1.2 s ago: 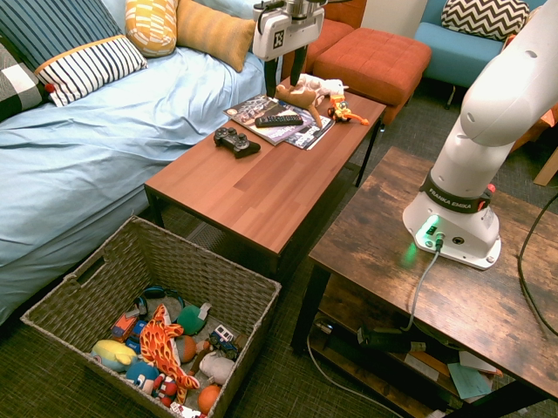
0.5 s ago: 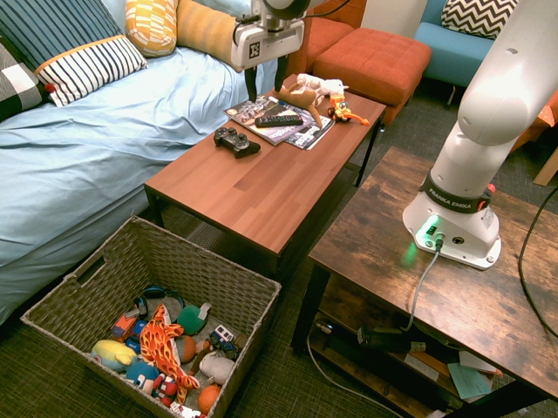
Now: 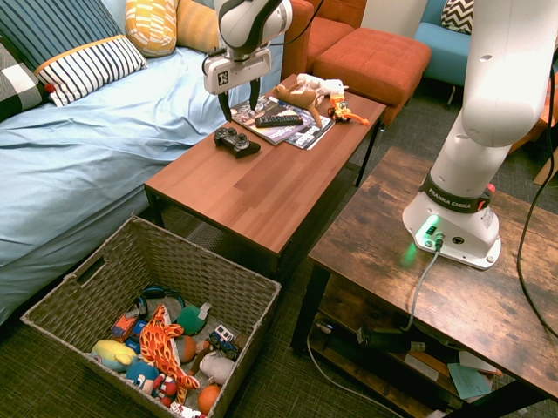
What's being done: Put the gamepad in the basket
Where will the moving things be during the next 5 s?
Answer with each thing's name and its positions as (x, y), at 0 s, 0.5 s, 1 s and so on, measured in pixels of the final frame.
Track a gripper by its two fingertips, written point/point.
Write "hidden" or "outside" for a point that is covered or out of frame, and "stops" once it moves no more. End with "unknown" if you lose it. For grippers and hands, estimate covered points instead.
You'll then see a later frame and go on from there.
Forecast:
black gamepad: (236, 142) (236, 142) (236, 142) (236, 142) (234, 136) (227, 123) (184, 149) (171, 205) (168, 252) (172, 288) (180, 320)
gripper: (251, 108)/(230, 118) (246, 124)/(225, 135) (244, 133)/(224, 143) (245, 139)/(225, 149) (243, 141)/(228, 148) (230, 122)/(217, 128) (187, 136)/(174, 147) (170, 203)/(158, 218) (172, 251)/(162, 267) (164, 255)/(154, 271) (163, 247)/(148, 270)

